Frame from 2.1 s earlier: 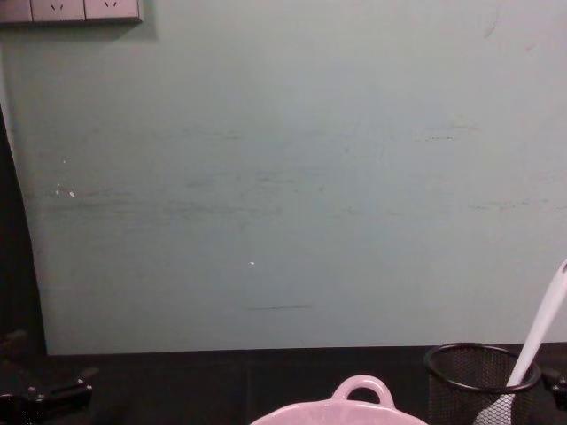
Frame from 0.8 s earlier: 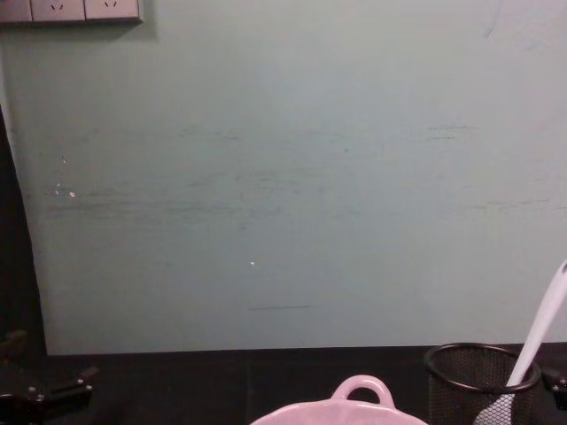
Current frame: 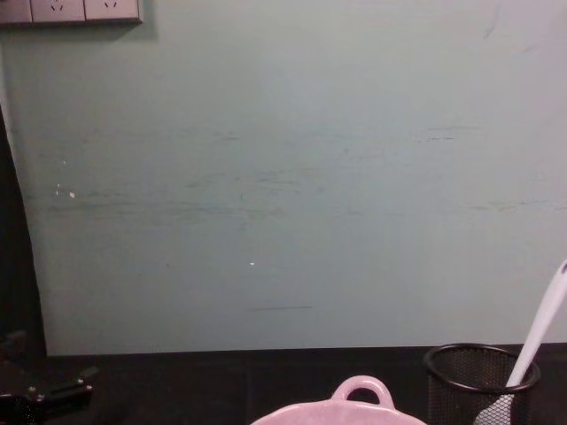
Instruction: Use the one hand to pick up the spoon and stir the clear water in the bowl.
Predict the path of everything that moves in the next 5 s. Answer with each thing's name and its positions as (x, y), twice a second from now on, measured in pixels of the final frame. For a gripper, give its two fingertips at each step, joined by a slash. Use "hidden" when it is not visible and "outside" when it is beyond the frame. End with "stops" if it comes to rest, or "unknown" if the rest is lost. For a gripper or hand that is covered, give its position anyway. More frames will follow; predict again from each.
white silicone spatula: (522, 367) (522, 367) (522, 367) (522, 367) (522, 367) (522, 367) (520, 364) (521, 344) (520, 273) (482, 196) (392, 192)
robot's right gripper: outside (561, 282)/outside (516, 266)/(557, 306) (510, 267)/(551, 305) (512, 269)/(548, 303) (522, 278)/(539, 293) (531, 284)/(537, 289) (534, 261)/(540, 265) (521, 176)/(527, 179) (469, 92)/(474, 95) (355, 87)/(360, 89)

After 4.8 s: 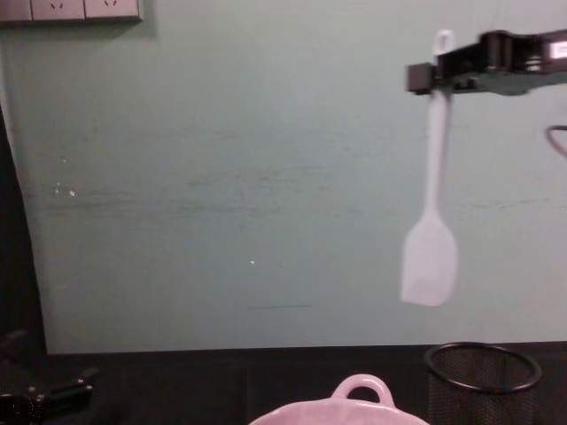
white silicone spatula: (434, 173) (344, 214) (331, 245) (318, 276) (310, 296) (307, 307) (309, 325) (316, 354) (330, 359) (346, 359) (362, 359)
robot's right gripper: (410, 80)/(415, 82) (316, 126)/(322, 127) (278, 209)/(283, 208) (280, 205)/(285, 204) (280, 204)/(285, 202) (278, 213)/(283, 208) (271, 233)/(276, 229) (283, 268)/(288, 263) (263, 285)/(268, 281) (287, 273)/(292, 269) (331, 273)/(336, 268)

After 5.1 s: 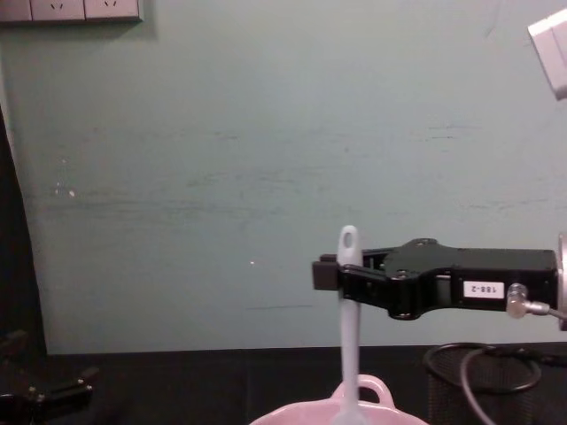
white silicone spatula: (350, 363) (292, 361) (311, 349) (344, 352) (308, 363) (323, 347) (373, 347) (304, 369) (300, 355) (345, 362) (316, 372)
robot's right gripper: (319, 274)/(324, 269) (250, 274)/(256, 269) (274, 263)/(280, 258) (327, 271)/(333, 267) (266, 272)/(273, 267) (279, 266)/(286, 262) (342, 264)/(349, 259) (265, 278)/(272, 273) (262, 269)/(269, 264) (323, 273)/(329, 268) (287, 284)/(294, 278)

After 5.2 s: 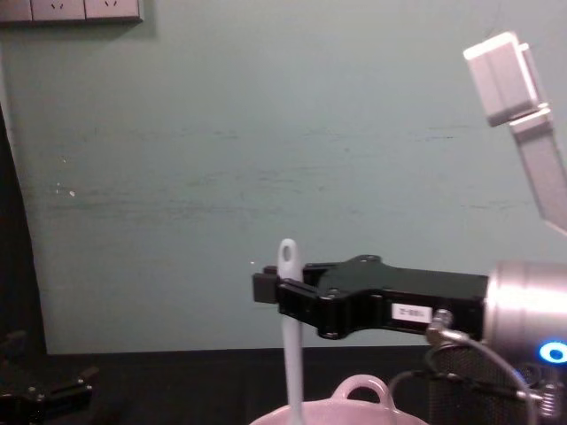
white silicone spatula: (294, 375) (317, 351) (358, 345) (316, 359) (279, 356) (308, 358) (337, 360) (341, 363) (345, 365) (349, 367) (336, 358)
robot's right gripper: (261, 285)/(268, 280) (281, 267)/(288, 263) (337, 262)/(343, 257) (275, 268)/(283, 263) (243, 263)/(251, 258) (308, 259)/(315, 254) (296, 267)/(304, 263) (249, 268)/(257, 264) (305, 265)/(312, 261) (310, 277)/(317, 273) (230, 279)/(237, 274)

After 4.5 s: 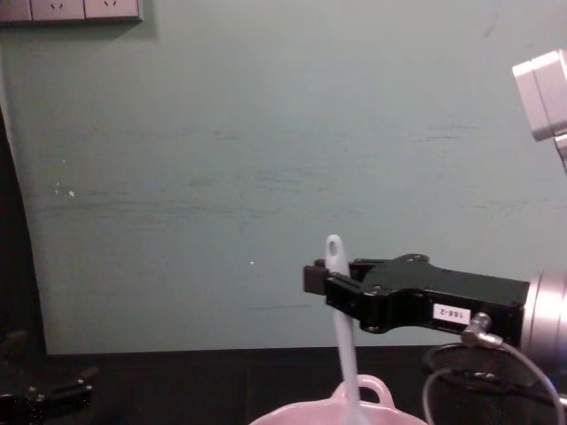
white silicone spatula: (349, 367) (336, 358) (322, 348) (350, 352) (354, 339) (371, 281) (426, 251) (490, 231) (501, 281) (508, 321) (507, 341)
robot's right gripper: (310, 277)/(317, 273) (230, 279)/(237, 274) (260, 264)/(267, 260) (313, 265)/(320, 261) (307, 251)/(315, 247) (329, 184)/(337, 181) (420, 115)/(428, 114) (477, 132)/(486, 133) (499, 187)/(507, 190) (512, 226)/(520, 229) (512, 248)/(520, 251)

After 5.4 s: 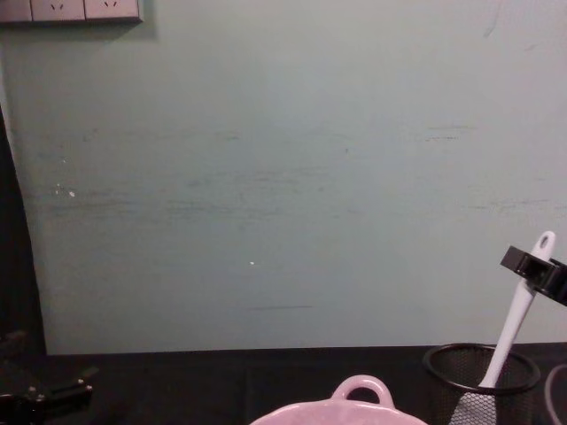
white silicone spatula: (503, 348) (505, 349) (507, 349) (509, 350) (506, 356) (509, 360) (514, 363) (519, 367) stops
robot's right gripper: (509, 257)/(517, 260) (511, 264)/(519, 267) (519, 256)/(528, 259) (515, 259)/(524, 262) (509, 265)/(518, 268) (500, 260)/(522, 269) (486, 255)/(535, 274) (481, 260)/(540, 281) (499, 293)/outside (506, 306)/outside outside

